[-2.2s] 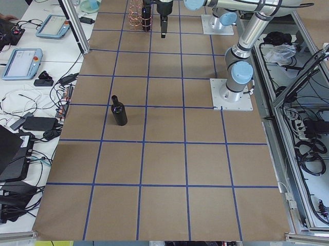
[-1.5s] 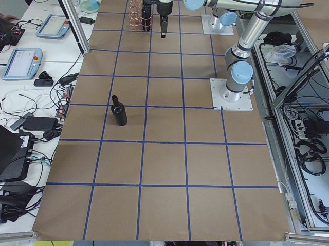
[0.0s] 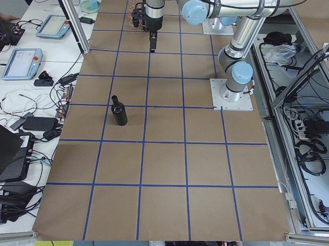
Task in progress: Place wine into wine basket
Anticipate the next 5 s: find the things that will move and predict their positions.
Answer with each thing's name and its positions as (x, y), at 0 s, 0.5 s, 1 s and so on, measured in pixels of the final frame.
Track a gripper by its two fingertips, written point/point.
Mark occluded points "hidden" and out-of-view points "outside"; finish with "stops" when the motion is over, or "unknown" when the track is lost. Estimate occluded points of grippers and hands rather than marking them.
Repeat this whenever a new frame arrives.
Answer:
dark wine bottle: (119, 112) (119, 112) (119, 112) (119, 112) (119, 112) (119, 112) (119, 112) (120, 109) (121, 103) (126, 94) (137, 76)
robot's left gripper: (153, 52)/(153, 40) (138, 73)/(138, 60) (126, 92)/(128, 78) (117, 102)/(120, 89) (115, 107)/(118, 95) (114, 107)/(117, 96) (114, 107)/(116, 97) (114, 106)/(116, 99) (116, 103)/(116, 98) (120, 80)/(120, 76) (131, 54)/(131, 50)

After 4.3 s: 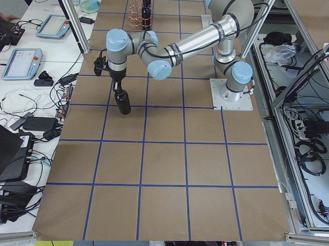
dark wine bottle: (122, 100) (133, 82) (145, 64) (154, 50) (157, 52) (160, 53) (161, 53) (161, 53) stops
robot's left gripper: (118, 91)/(119, 86) (126, 61)/(127, 57) (141, 43)/(141, 39) (153, 43)/(153, 39) (158, 44)/(158, 40) (158, 44)/(158, 41) (159, 44)/(159, 41) (159, 44)/(159, 41) (159, 45)/(159, 41) (159, 44)/(159, 34) (157, 34)/(156, 24)

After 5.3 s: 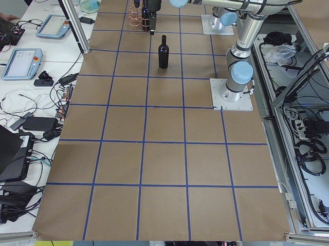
robot's left gripper: (152, 35)/(151, 26) (150, 45)/(149, 35) (150, 47)/(150, 37) (150, 47)/(151, 36) (151, 48)/(152, 37) stops
robot's right gripper: outside outside (157, 18)/(159, 10) (158, 32)/(162, 24) (159, 39)/(163, 31) (159, 42)/(162, 37) (159, 42)/(161, 39) (160, 41)/(160, 40) (160, 43)/(162, 37) (164, 45)/(166, 39) (165, 44)/(166, 41)

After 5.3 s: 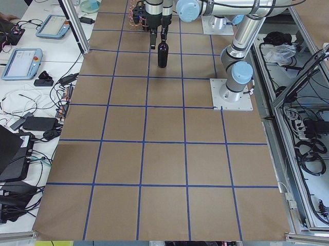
robot's left gripper: (153, 49)/(154, 38) (153, 49)/(154, 38) (154, 50)/(154, 38) (155, 46)/(155, 35) (158, 39)/(158, 28) (159, 37)/(159, 27) stops
robot's right gripper: (164, 42)/(165, 39) (165, 17)/(166, 14) outside outside outside outside outside outside outside outside outside

